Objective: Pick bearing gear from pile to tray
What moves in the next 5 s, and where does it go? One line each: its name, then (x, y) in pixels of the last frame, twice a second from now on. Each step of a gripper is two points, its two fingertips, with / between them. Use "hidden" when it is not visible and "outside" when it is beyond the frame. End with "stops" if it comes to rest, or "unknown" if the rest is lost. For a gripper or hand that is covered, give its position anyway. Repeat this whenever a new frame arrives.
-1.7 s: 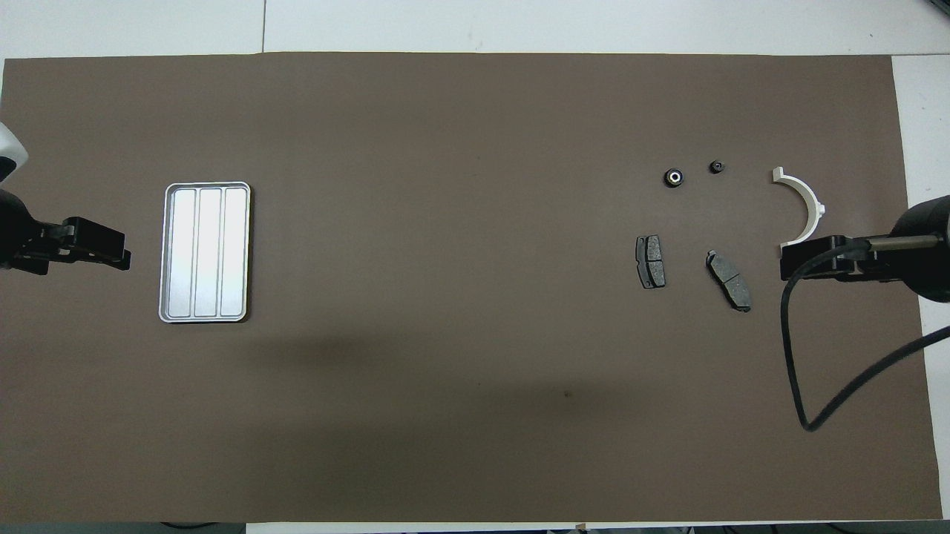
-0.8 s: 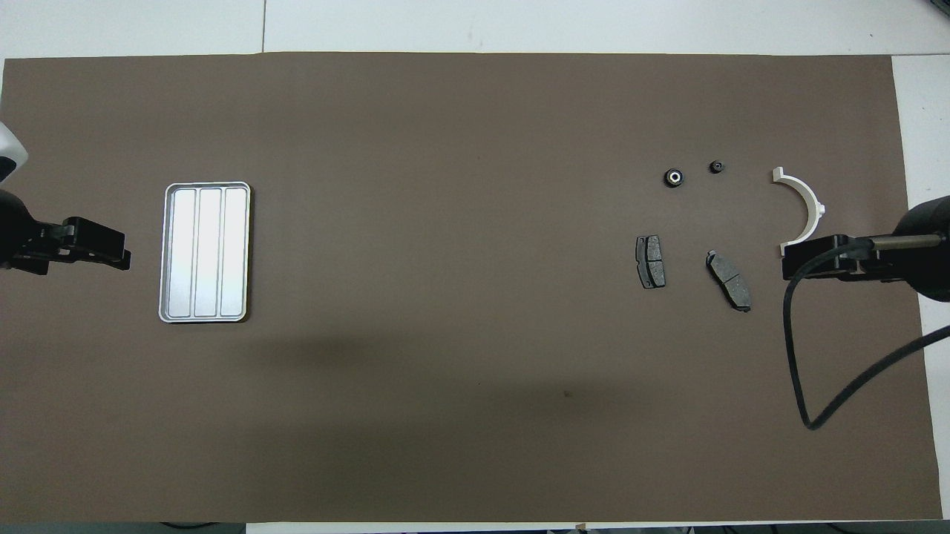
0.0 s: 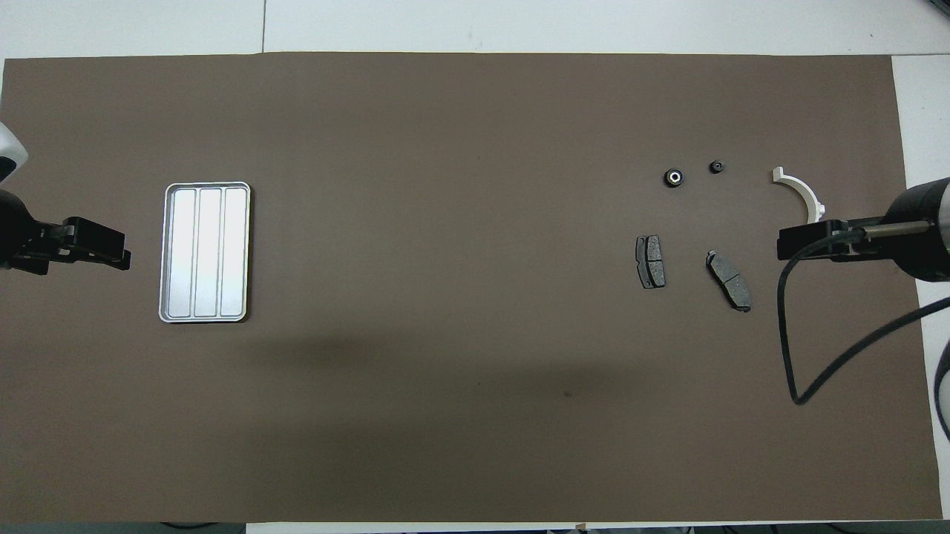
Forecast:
robot's left gripper: (120, 259)/(42, 264) (120, 259)/(42, 264) (120, 259)/(42, 264) (120, 259)/(42, 264) (120, 259)/(42, 264) (120, 259)/(42, 264) (120, 259)/(42, 264) (120, 259)/(42, 264) (120, 259)/(42, 264) (121, 246)/(43, 251) (106, 236)/(28, 243)
robot's right gripper: (871, 248)/(784, 249) (796, 191)/(728, 191) (730, 175)/(678, 171) (702, 183)/(654, 169) (699, 191)/(655, 177) (687, 187)/(666, 180) (691, 188)/(673, 183) (695, 182)/(672, 177) (556, 217)/(535, 205) (458, 251)/(442, 237) (446, 265)/(432, 251)

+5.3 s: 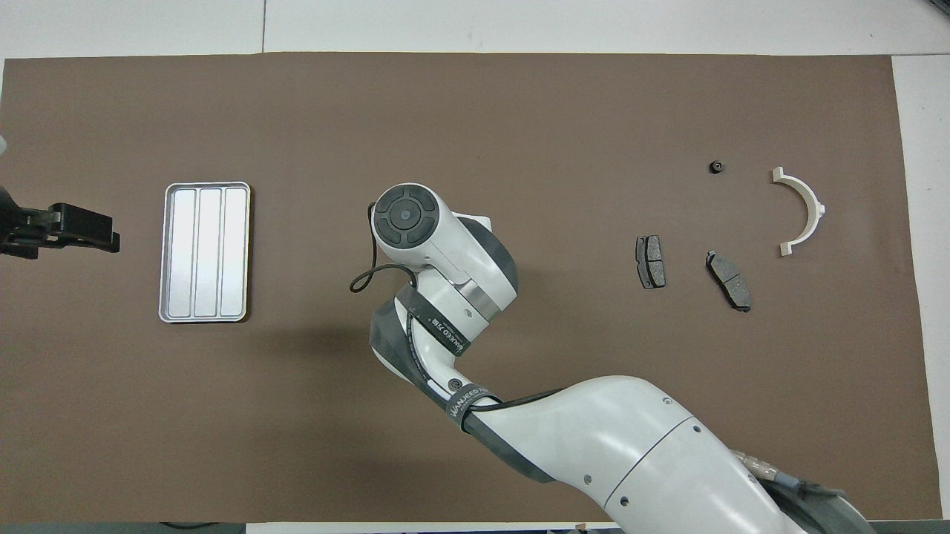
larger black bearing gear: hidden hidden (441, 258) hidden hidden hidden hidden hidden hidden (147, 230) (184, 275)
robot's left gripper: (109, 242)/(32, 249) (112, 242)/(35, 253) (322, 245)/(250, 260) (461, 237)/(407, 252) (467, 239)/(416, 253) (467, 252)/(418, 265) (462, 256)/(416, 269) (448, 250)/(430, 256) (372, 210)/(351, 214) (148, 226)/(125, 226) (183, 274)/(163, 272)
robot's right gripper: (446, 267)/(433, 254) (481, 268)/(445, 233) (655, 183)/(600, 155) (762, 170)/(709, 151) (748, 168)/(699, 150) (742, 168)/(698, 153) (729, 169)/(701, 159) (718, 165)/(706, 161) (723, 174)/(710, 170) (615, 206)/(600, 199) (476, 272)/(464, 263)

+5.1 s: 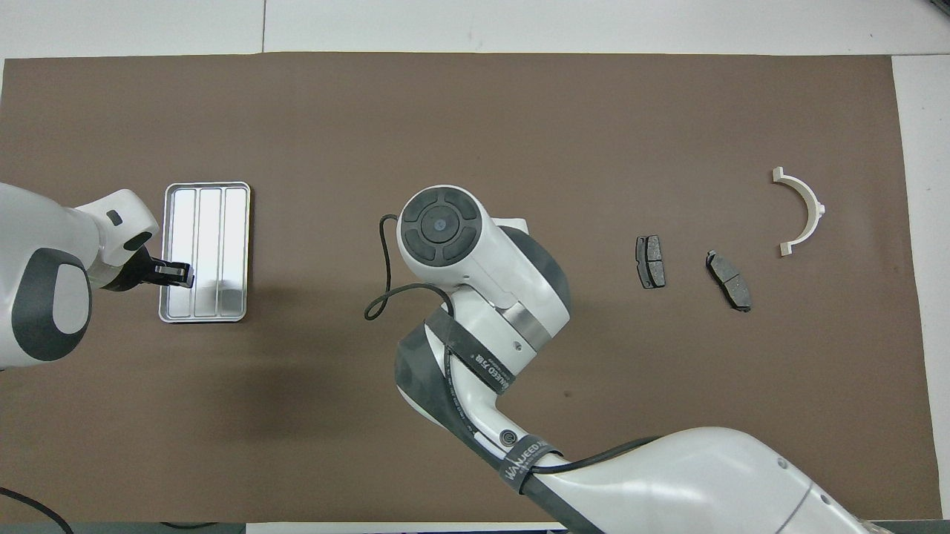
robot's left gripper: (185, 277)/(165, 276) (195, 285)/(175, 284) (205, 289)/(186, 288) (209, 291)/(191, 289) (265, 267)/(211, 269) (442, 303)/(387, 314) (457, 293)/(406, 304) (465, 272)/(415, 284) (463, 269)/(414, 281) (460, 270)/(418, 280) (456, 271)/(423, 279)
robot's right gripper: (469, 277)/(458, 268) (447, 282)/(438, 273) (453, 282)/(438, 269) (515, 232)/(476, 195) (642, 176)/(584, 158) (759, 149)/(694, 145) (763, 147)/(696, 146) (815, 162)/(742, 167) (888, 208)/(803, 214) (902, 238)/(816, 244) (902, 240)/(815, 246)

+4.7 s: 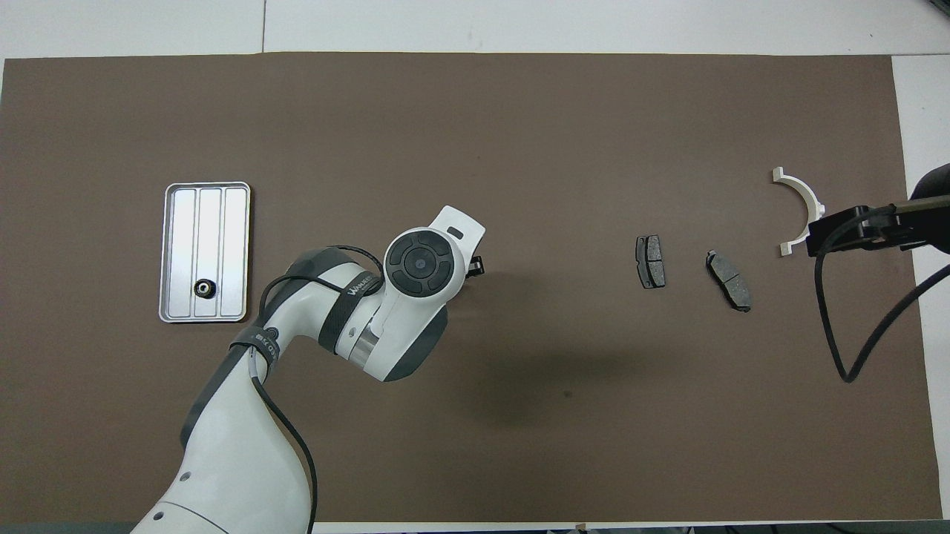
smaller black bearing gear: hidden hidden (242, 194) (199, 207) (174, 223) (196, 229) (208, 232) stops
robot's left gripper: (460, 270)/(419, 280) (446, 271)/(432, 275) (348, 213)/(334, 216) (142, 210)/(127, 211) (179, 222)/(165, 222) (196, 225)/(182, 225) (209, 228)/(196, 228) (226, 231)/(181, 232) (171, 190)/(110, 197) (68, 269)/outside (116, 273)/(37, 284)

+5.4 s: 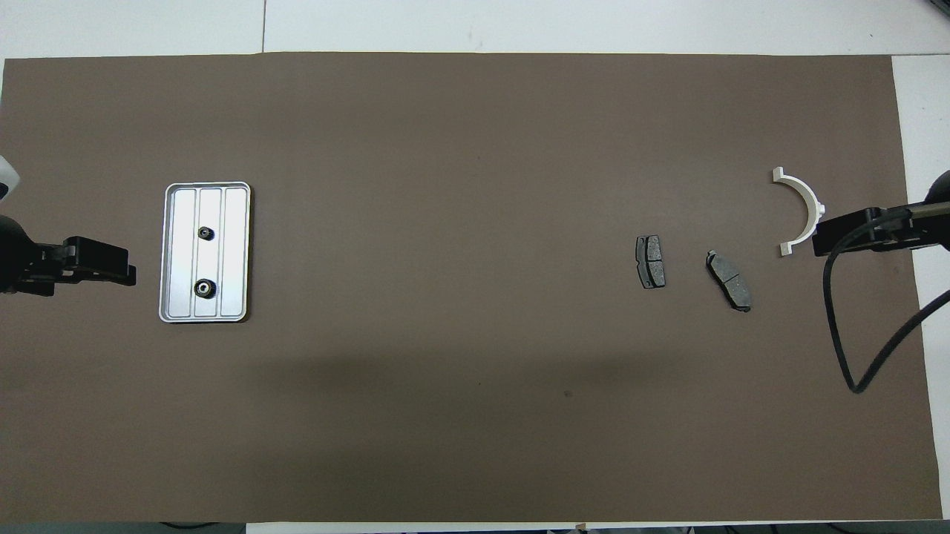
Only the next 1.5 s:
robot's left gripper: (126, 275)/(48, 285) (124, 252)/(45, 259) stops

